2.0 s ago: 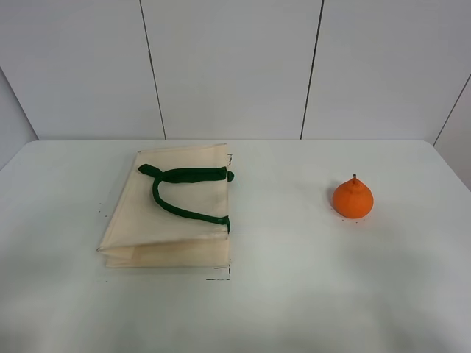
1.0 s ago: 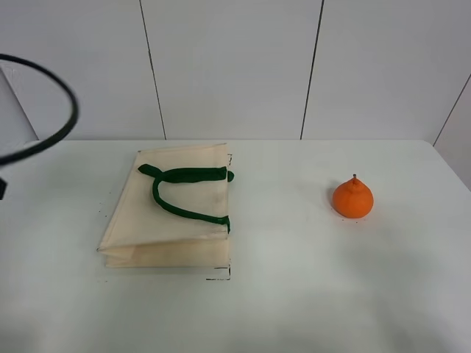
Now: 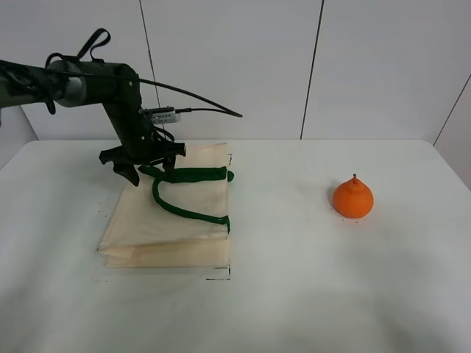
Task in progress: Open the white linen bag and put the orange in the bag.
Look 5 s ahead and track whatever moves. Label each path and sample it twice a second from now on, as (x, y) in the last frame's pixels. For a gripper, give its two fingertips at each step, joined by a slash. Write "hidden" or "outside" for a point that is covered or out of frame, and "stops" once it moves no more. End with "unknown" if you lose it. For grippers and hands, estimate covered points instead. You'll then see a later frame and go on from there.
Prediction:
white linen bag with green handles: (172, 208) (172, 208) (172, 206) (173, 204) (173, 202) (175, 199) (178, 195) stops
orange: (352, 199) (352, 199) (352, 199) (352, 199) (352, 199) (352, 199) (352, 199) (352, 199) (352, 199) (342, 174) (272, 119)
left gripper: (137, 185)/(170, 176) (141, 201)/(176, 200) (144, 163)/(169, 163) (147, 126)/(163, 127) (149, 89)/(156, 90) (145, 75)/(152, 77) (142, 62)/(148, 63) (138, 51)/(145, 51) stops
right gripper: outside outside outside outside outside outside outside (346, 180)/(391, 179) (333, 200)/(372, 199) (333, 172)/(355, 164) (262, 116)/(292, 110)

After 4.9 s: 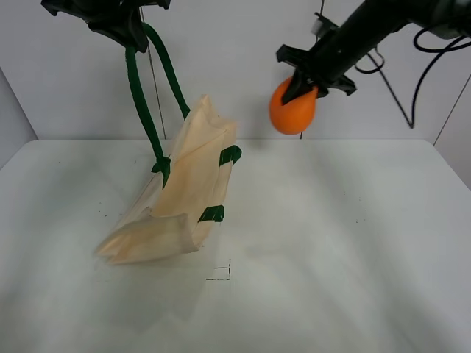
white linen bag with green handles: (180, 193) (179, 193) (181, 196) (183, 196) (183, 195) (183, 195) (183, 195) (183, 195) (183, 195) (182, 206) (182, 215)
orange: (292, 107) (207, 156) (190, 195) (175, 204) (175, 204) (175, 204) (175, 204) (175, 204) (175, 204) hidden hidden
left gripper: (138, 51)/(145, 51) (138, 51)/(145, 51) (138, 51)/(145, 51) (139, 51)/(146, 52) (139, 51)/(146, 52) (139, 51)/(146, 52) (139, 51)/(146, 52) (140, 51)/(147, 52) (141, 52)/(148, 53) (164, 101)/(172, 103) (163, 145)/(189, 147)
right gripper: (283, 104)/(313, 99) (198, 154)/(224, 146) (174, 174)/(216, 176) (232, 162)/(275, 152) (308, 147)/(350, 142) (341, 148)/(386, 146) (388, 191)/(449, 188) outside outside outside outside

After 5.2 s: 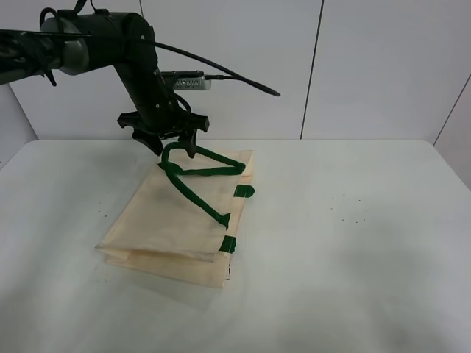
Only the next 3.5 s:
left gripper: (159, 155)/(192, 157) (101, 153)/(136, 154) (60, 164)/(98, 163) (40, 176)/(81, 175) outside outside outside outside

